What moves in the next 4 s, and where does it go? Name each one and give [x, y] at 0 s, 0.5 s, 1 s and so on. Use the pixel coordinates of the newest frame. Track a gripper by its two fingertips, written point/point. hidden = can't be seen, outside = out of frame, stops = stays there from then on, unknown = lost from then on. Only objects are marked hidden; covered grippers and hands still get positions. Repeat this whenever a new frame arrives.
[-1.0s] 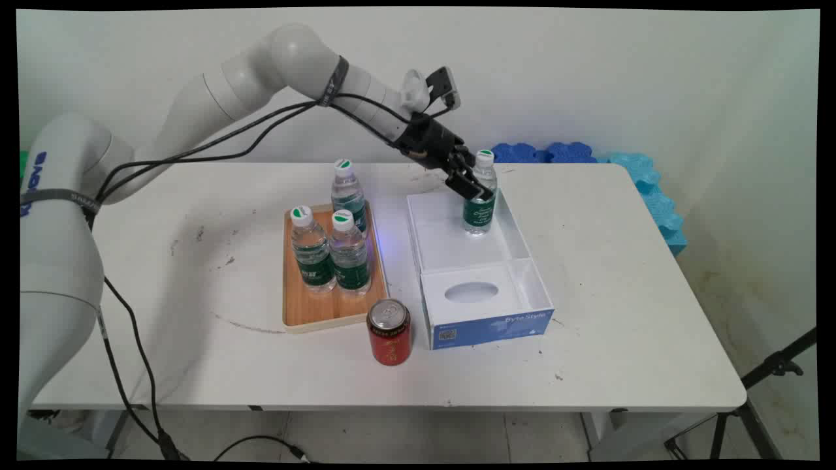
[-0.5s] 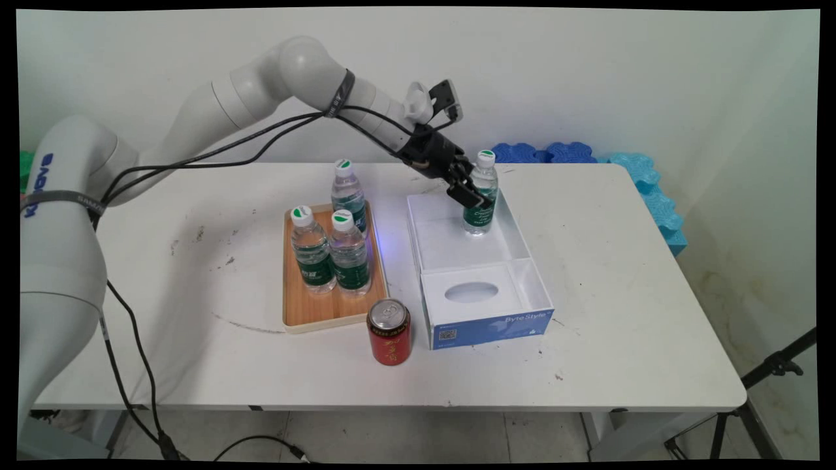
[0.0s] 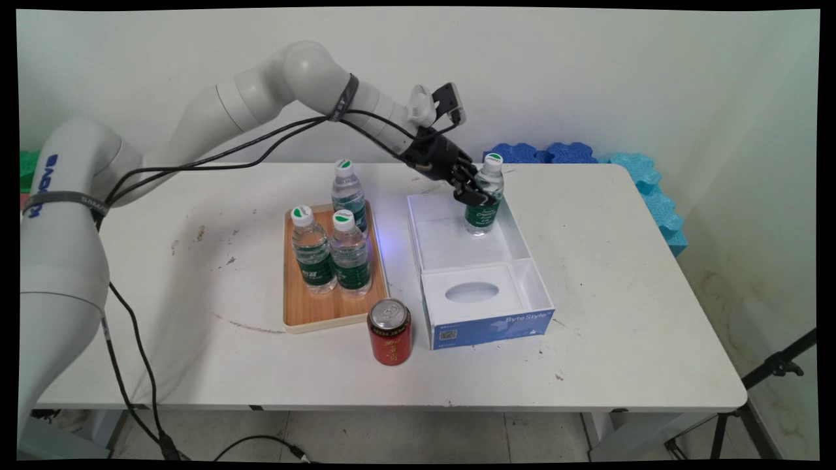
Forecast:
water bottle with green label: [485, 196] [484, 174] [441, 129] [361, 121] [310, 120] [281, 139] [278, 170] [294, 194] [301, 206]
black robot gripper: [494, 204]/[490, 184] [491, 179]/[486, 161] [448, 135]/[446, 115] [361, 126]/[362, 104] [307, 125]/[310, 101] [277, 145]/[281, 122] [276, 176]/[279, 154] [294, 200]/[295, 179] [301, 214]/[302, 192]

